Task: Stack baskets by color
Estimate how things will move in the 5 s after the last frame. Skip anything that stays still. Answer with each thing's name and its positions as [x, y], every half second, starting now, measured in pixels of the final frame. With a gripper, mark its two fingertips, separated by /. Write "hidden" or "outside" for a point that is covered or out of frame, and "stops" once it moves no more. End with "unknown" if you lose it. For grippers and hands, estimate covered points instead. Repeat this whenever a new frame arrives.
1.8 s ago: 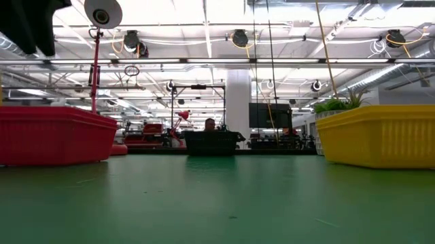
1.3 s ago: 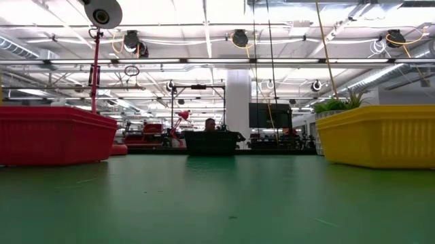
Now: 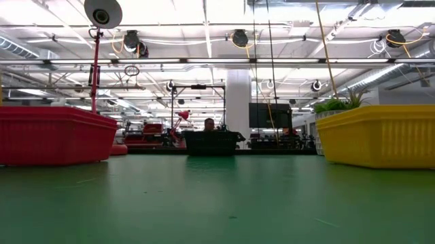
robot's left gripper: outside [165, 7]/[165, 6] [180, 18]/[180, 18] [170, 45]/[170, 44] [171, 40]/[171, 39] [168, 35]/[168, 35] [145, 24]/[145, 24] [127, 47]/[126, 47] [119, 50]/[119, 50] [111, 50]/[111, 50] [103, 58]/[103, 58]
robot's right gripper: outside outside [336, 14]/[336, 14] [335, 30]/[335, 30] [338, 29]/[338, 29] [338, 61]/[338, 61] [336, 74]/[336, 74] stops

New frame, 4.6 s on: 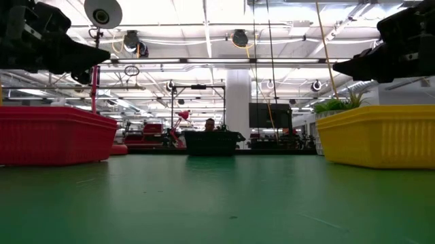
robot's left gripper: [109, 54]/[109, 54] [102, 55]/[102, 55] [102, 56]/[102, 56] [102, 56]/[102, 56] [102, 57]/[101, 56] [102, 57]/[101, 56] [103, 55]/[102, 54] [103, 51]/[102, 50] stops

